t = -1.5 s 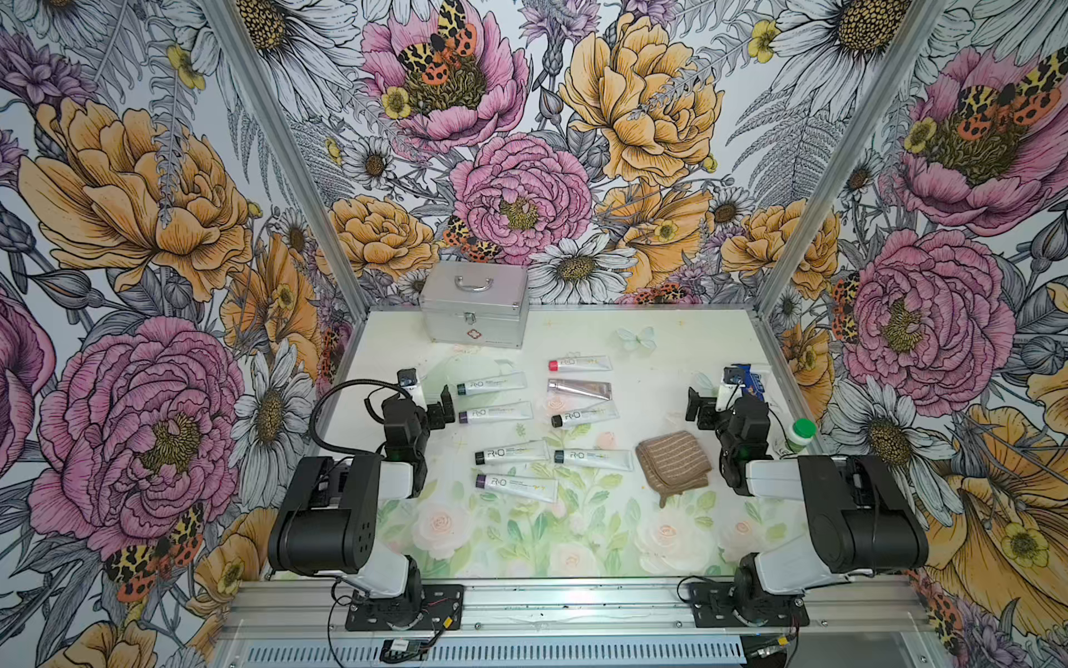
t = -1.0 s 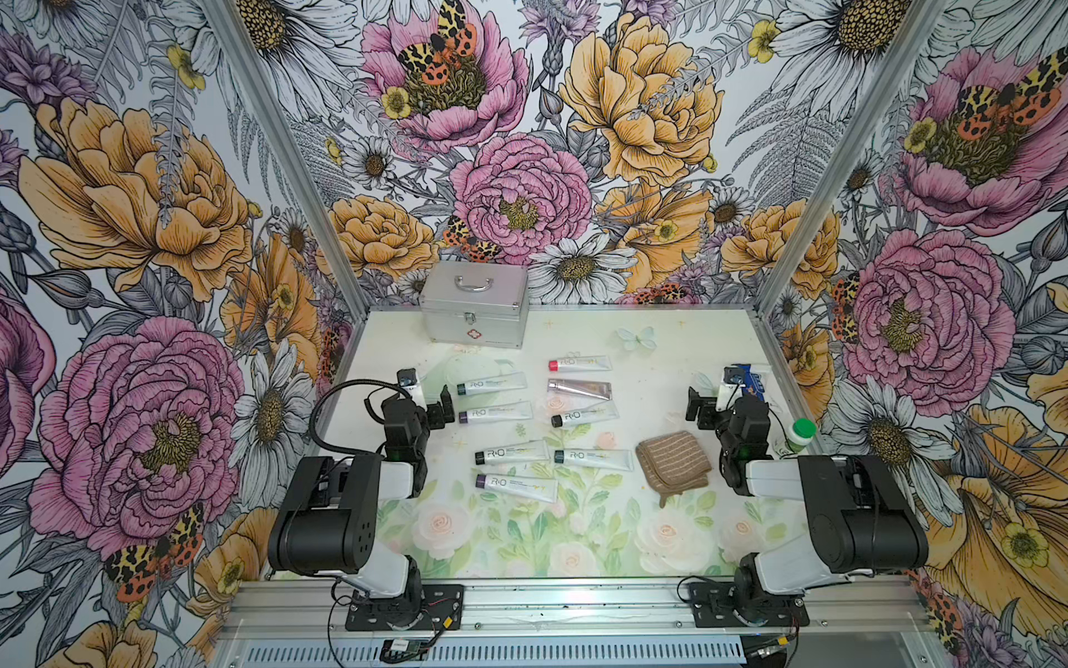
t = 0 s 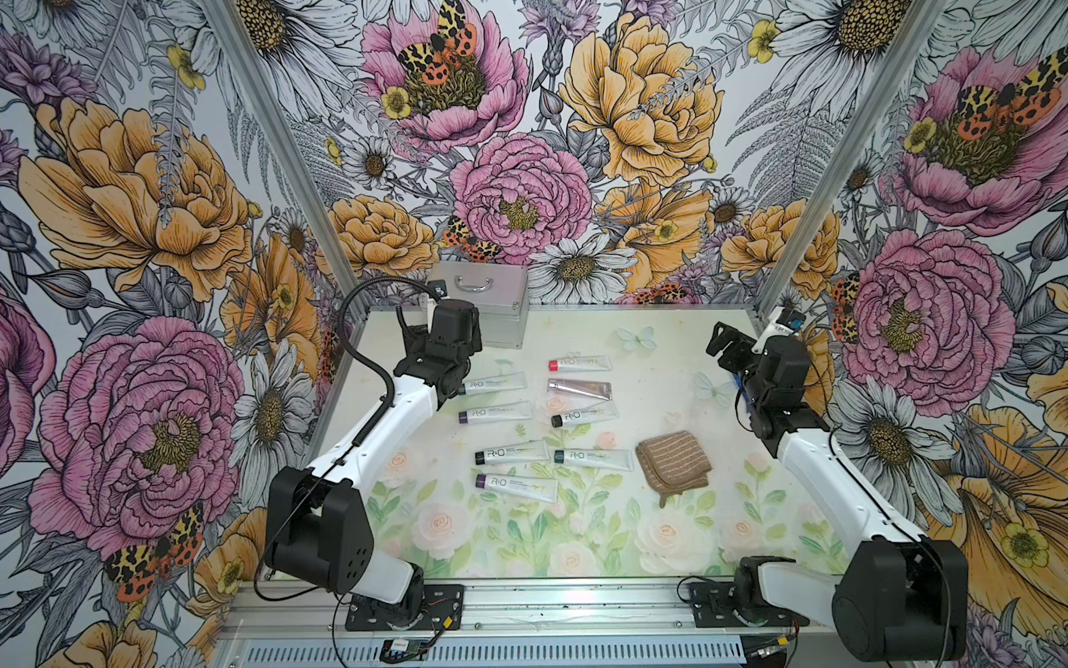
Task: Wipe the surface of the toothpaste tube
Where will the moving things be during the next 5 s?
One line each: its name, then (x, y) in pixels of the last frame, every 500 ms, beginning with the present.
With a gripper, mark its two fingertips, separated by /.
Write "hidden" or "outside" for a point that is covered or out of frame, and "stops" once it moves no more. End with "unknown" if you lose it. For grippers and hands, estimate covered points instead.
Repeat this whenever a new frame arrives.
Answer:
left gripper: (474, 321)/(444, 321) (516, 367)/(493, 375) (557, 413)/(543, 429) (587, 443)/(577, 464) (597, 450)/(588, 471) (592, 460)/(583, 471) (583, 472)/(573, 468) stops
right gripper: (708, 347)/(721, 324) (695, 378)/(702, 354) (682, 409)/(684, 384) (675, 429)/(673, 404) (676, 432)/(674, 407) (676, 433)/(674, 408) (676, 433)/(674, 409) (676, 433)/(674, 409) (676, 433)/(674, 409) (675, 433)/(673, 410) (667, 439)/(667, 416)

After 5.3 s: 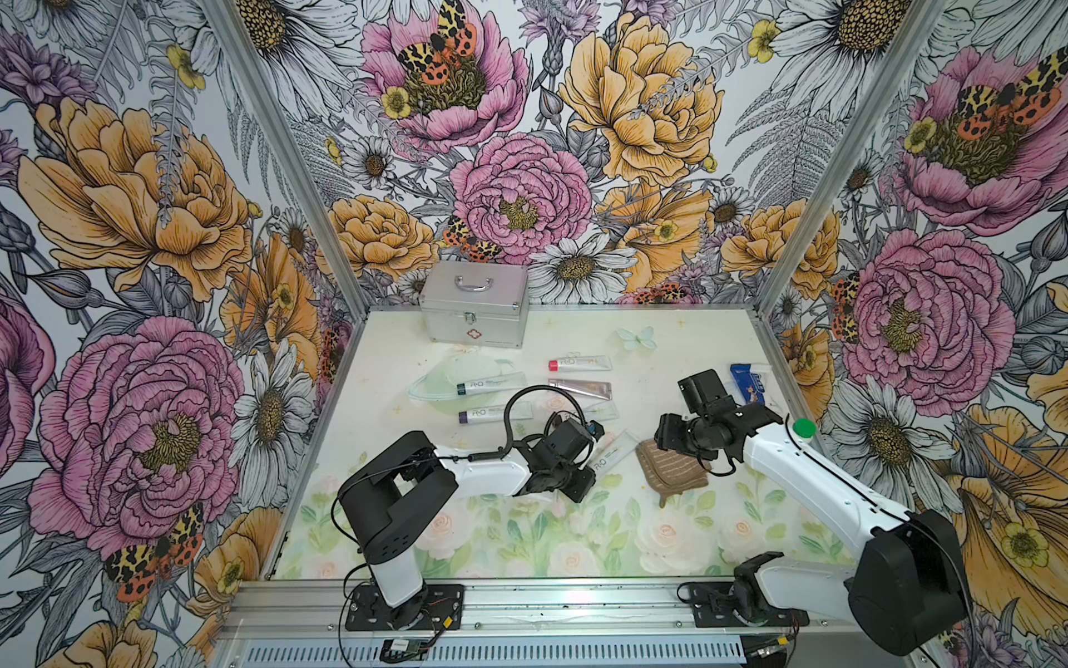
brown striped cloth: (673, 464) (673, 466) (667, 464) (662, 462) (654, 464) (647, 476) (667, 469) (661, 470) (654, 471) (646, 477) (661, 468)
right gripper: (657, 446)/(661, 424) (639, 451)/(644, 431) (640, 449)/(644, 433) (640, 447)/(643, 436) (637, 448)/(639, 439) (626, 459)/(627, 451) (641, 453)/(643, 444) (635, 454)/(637, 446) (629, 456)/(631, 448) (622, 460)/(624, 452) (634, 449)/(636, 441)

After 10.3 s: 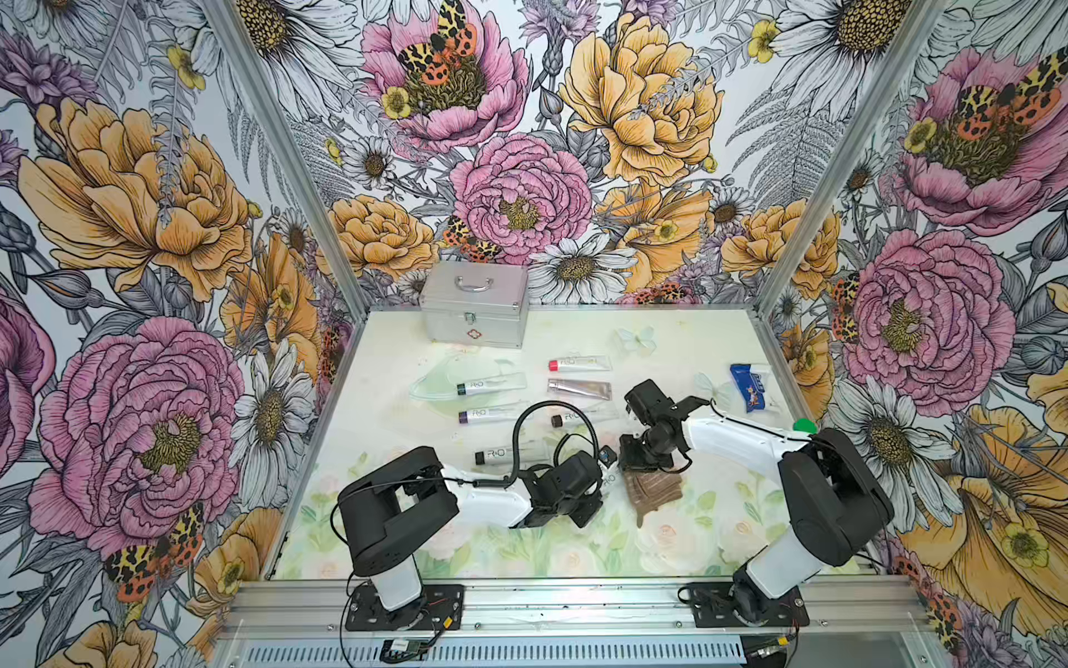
white toothpaste tube with teal cap: (612, 478) (612, 478) (612, 478) (623, 460) (639, 444) (658, 429) (676, 417) stops
brown striped cloth: (651, 486) (667, 476) (652, 496) (672, 483) (680, 481) (683, 488) stops
left gripper: (594, 503)/(586, 494) (594, 501)/(586, 493) (594, 501)/(586, 493) (605, 482)/(596, 474) (621, 464)/(613, 456) (641, 447)/(633, 438) (640, 420)/(630, 423) (597, 399)/(586, 421) (580, 412)/(572, 422) (574, 431)/(567, 421) (574, 439)/(566, 431)
right gripper: (624, 468)/(626, 459) (641, 456)/(643, 448) (627, 476)/(629, 468) (649, 462)/(651, 453) (660, 459)/(661, 451) (663, 465)/(665, 457) (664, 471)/(666, 462) (659, 471)/(660, 462) stops

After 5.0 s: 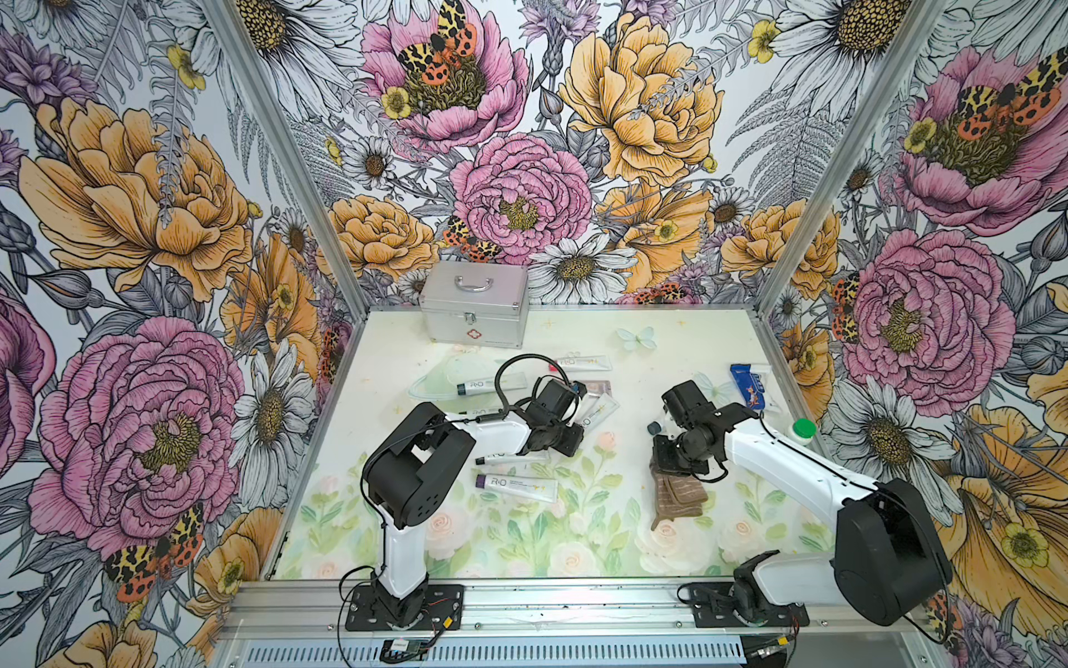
white toothpaste tube with black cap: (589, 421) (599, 445) (616, 479) stops
brown striped cloth: (678, 493) (673, 483) (665, 483) (664, 490) (667, 491) (665, 486) stops
left gripper: (574, 439)/(566, 431) (580, 464)/(572, 456) (596, 496)/(588, 488) (599, 501)/(591, 493) stops
right gripper: (656, 469)/(657, 461) (653, 462)/(655, 453) (645, 462)/(647, 454) (640, 470)/(641, 461) (641, 471)/(642, 462) (638, 466)/(640, 457) stops

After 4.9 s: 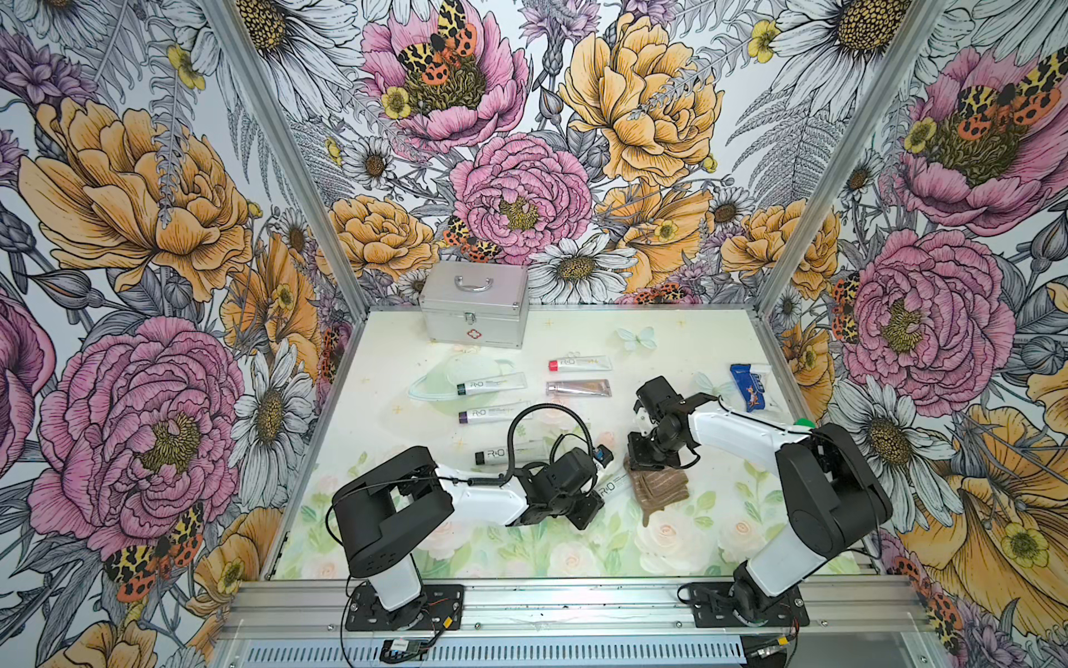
brown striped cloth: (657, 484) (655, 485) (656, 486) (644, 493) (659, 483) (647, 495) (655, 487) (662, 486) (648, 496) (663, 497) (656, 508)
right gripper: (631, 466)/(632, 458) (632, 466)/(634, 458) (631, 466)/(632, 458) (619, 474)/(621, 466) (634, 464)/(636, 456) (620, 477)/(622, 468) (632, 468)/(633, 460) (634, 468)/(636, 459) (619, 478)/(621, 469) (634, 478)/(636, 469) (625, 488)/(627, 480)

